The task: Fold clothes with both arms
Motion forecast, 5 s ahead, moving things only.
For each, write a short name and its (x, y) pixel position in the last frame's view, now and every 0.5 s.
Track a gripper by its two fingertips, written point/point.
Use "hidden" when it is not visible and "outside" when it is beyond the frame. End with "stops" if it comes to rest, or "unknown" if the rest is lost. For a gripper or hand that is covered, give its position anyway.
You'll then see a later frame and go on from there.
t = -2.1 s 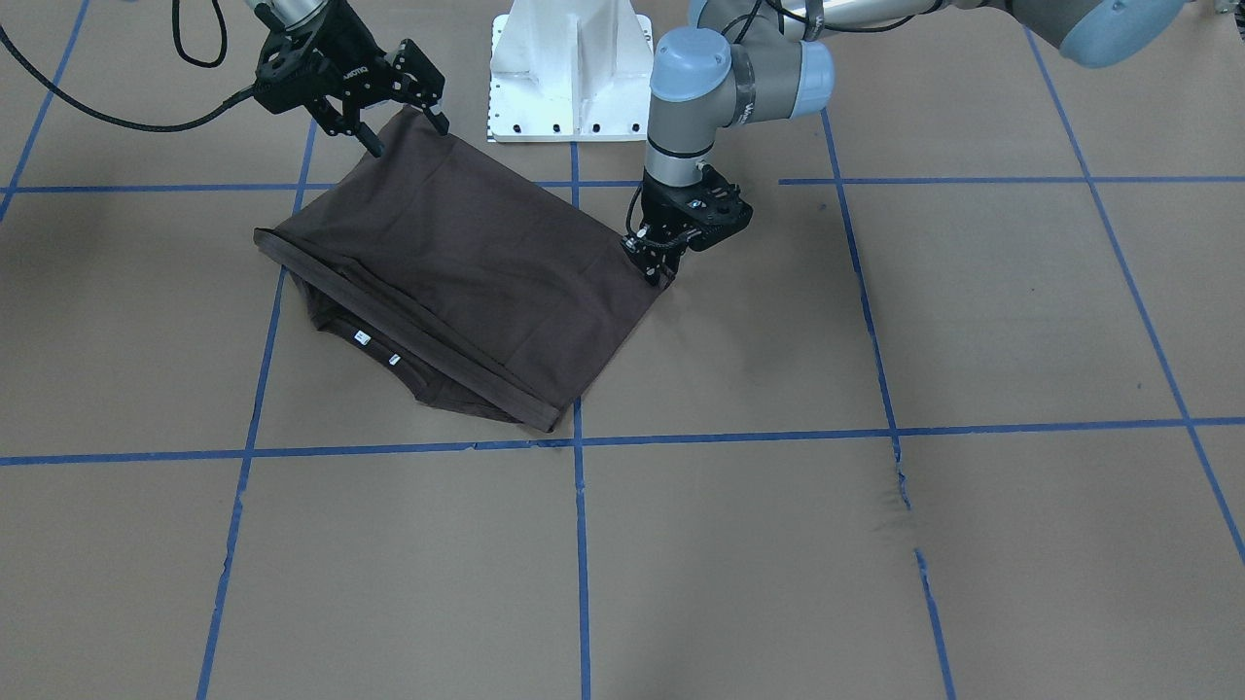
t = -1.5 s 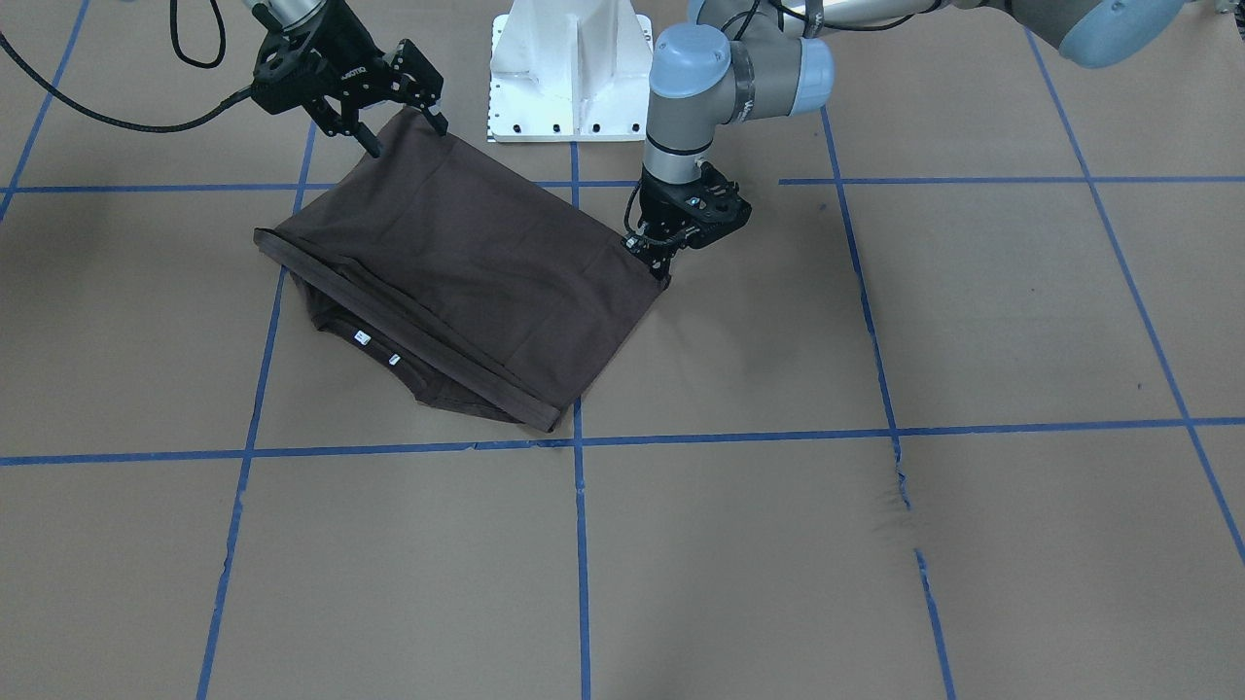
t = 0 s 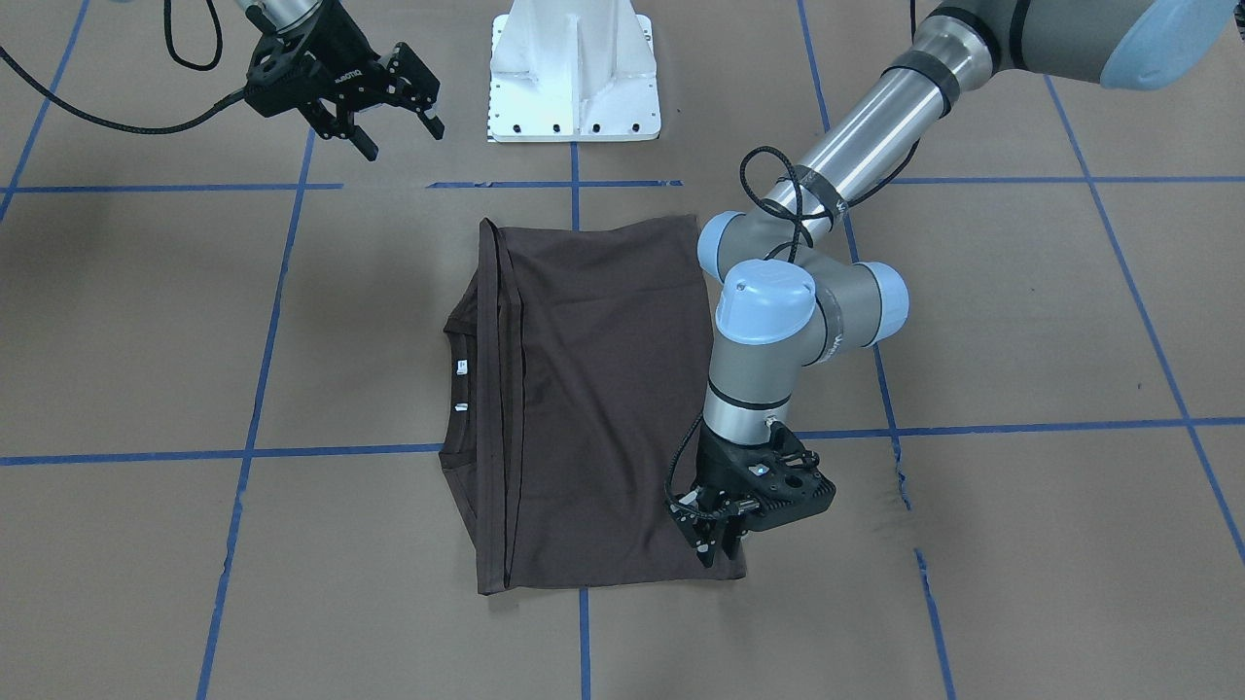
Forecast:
robot's left gripper: (719, 558)/(711, 561) (755, 527)/(683, 540) (802, 399)/(728, 410) (825, 301)/(751, 309) (824, 291)/(750, 298) (818, 289)/(745, 296) (815, 289)/(742, 296) (812, 287)/(738, 294) (805, 285)/(732, 291) stops
robot's right gripper: (440, 138)/(379, 158) (448, 165)/(386, 180) (492, 206)/(425, 212) (520, 234)/(455, 234) (517, 238)/(453, 238) (510, 246)/(447, 245) (506, 248)/(444, 247) (498, 249)/(435, 246) (474, 253)/(411, 249) (433, 256)/(367, 251) (472, 294)/(401, 293)

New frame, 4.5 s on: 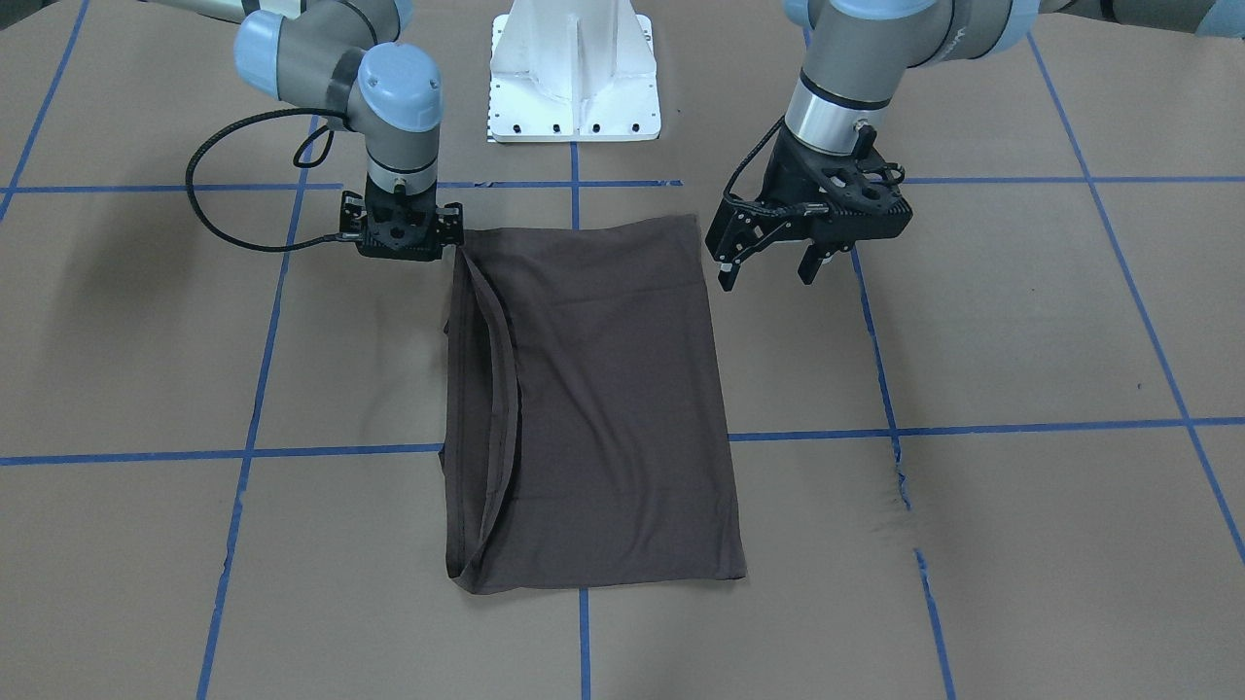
robot's left gripper: (800, 283)/(727, 288) (799, 282)/(725, 286) (800, 283)/(726, 287) (800, 283)/(727, 287) (799, 283)/(725, 287) (790, 280)/(716, 284) (771, 268)/(699, 272) (688, 202)/(634, 219) (698, 203)/(652, 226) (699, 220)/(655, 244) (689, 223)/(653, 243)
robot's right gripper: (433, 257)/(367, 252) (475, 297)/(404, 296) (519, 345)/(450, 345) (514, 348)/(448, 347) (488, 347)/(420, 345) (436, 351)/(366, 348) (412, 361)/(334, 361) (448, 308)/(368, 314) (460, 286)/(378, 292) stops

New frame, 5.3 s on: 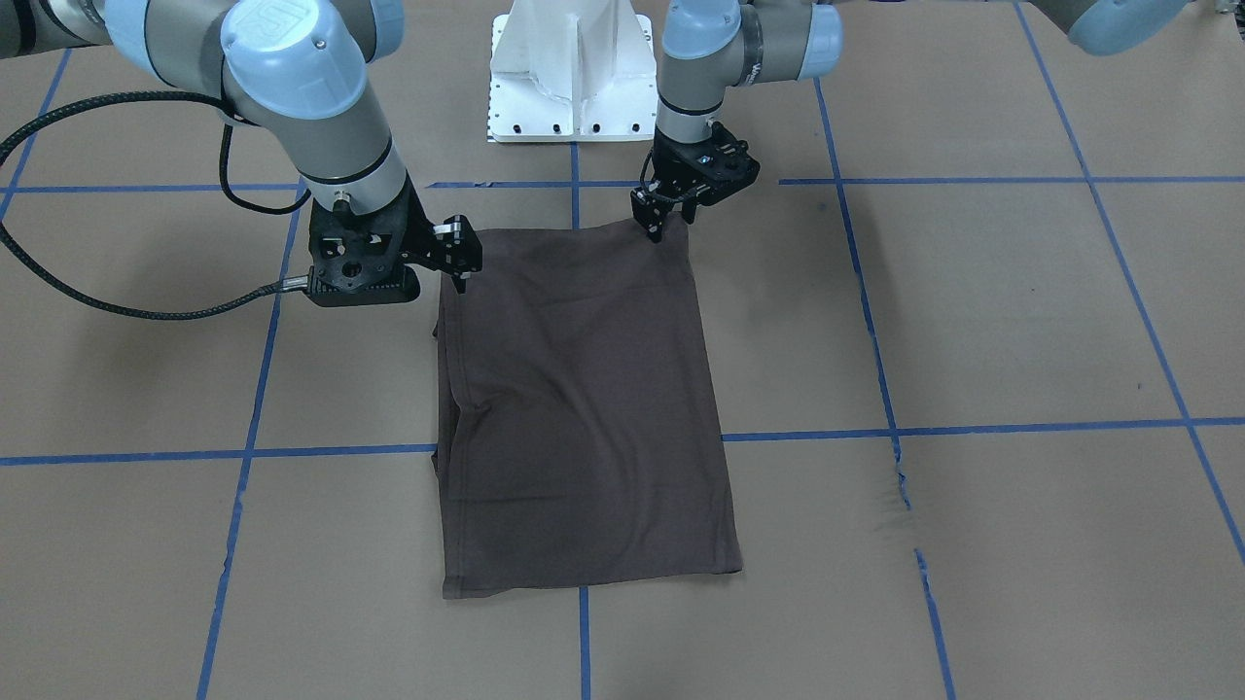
robot's right gripper: (459, 287)/(377, 292) (456, 287)/(375, 292) (464, 280)/(385, 281) (499, 260)/(436, 247) (516, 248)/(469, 220) (514, 251)/(477, 216) (526, 260)/(492, 222) (529, 262)/(496, 223) (525, 260)/(496, 225) (524, 257)/(501, 230) (517, 244)/(515, 242)

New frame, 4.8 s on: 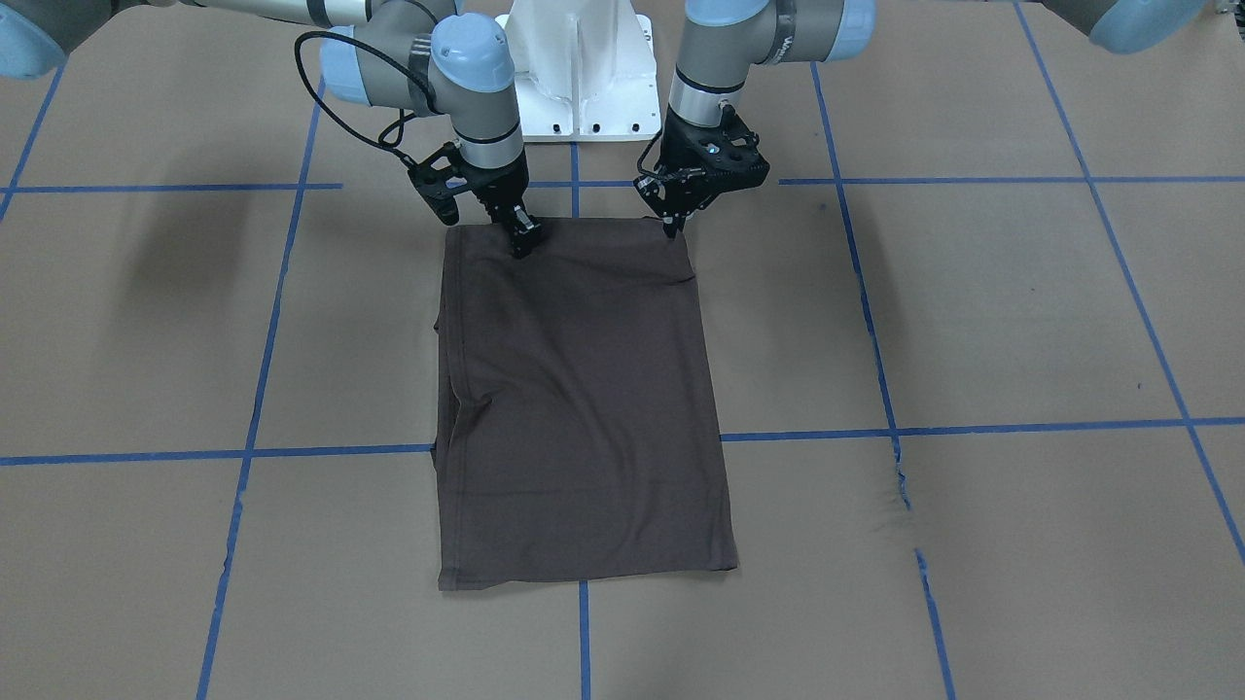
dark brown T-shirt: (578, 404) (577, 393) (576, 378) (576, 314) (577, 333) (577, 354) (577, 371) (575, 378) stops
robot's left gripper: (672, 237)/(670, 237) (671, 235)/(669, 235) (669, 204)/(666, 205) (668, 141)/(665, 141) (652, 136)/(649, 136) (671, 209)/(669, 209) (672, 275)/(669, 275) (691, 385)/(687, 386) (792, 483)/(730, 499) (884, 472)/(814, 484) (1151, 370)/(1065, 369)
robot's right gripper: (518, 247)/(512, 240) (519, 240)/(518, 239) (515, 216)/(513, 214) (518, 166)/(517, 165) (509, 198)/(508, 197) (505, 269)/(503, 267) (509, 329)/(507, 327) (513, 413)/(500, 403) (508, 528)/(455, 494) (382, 570)/(308, 536) outside

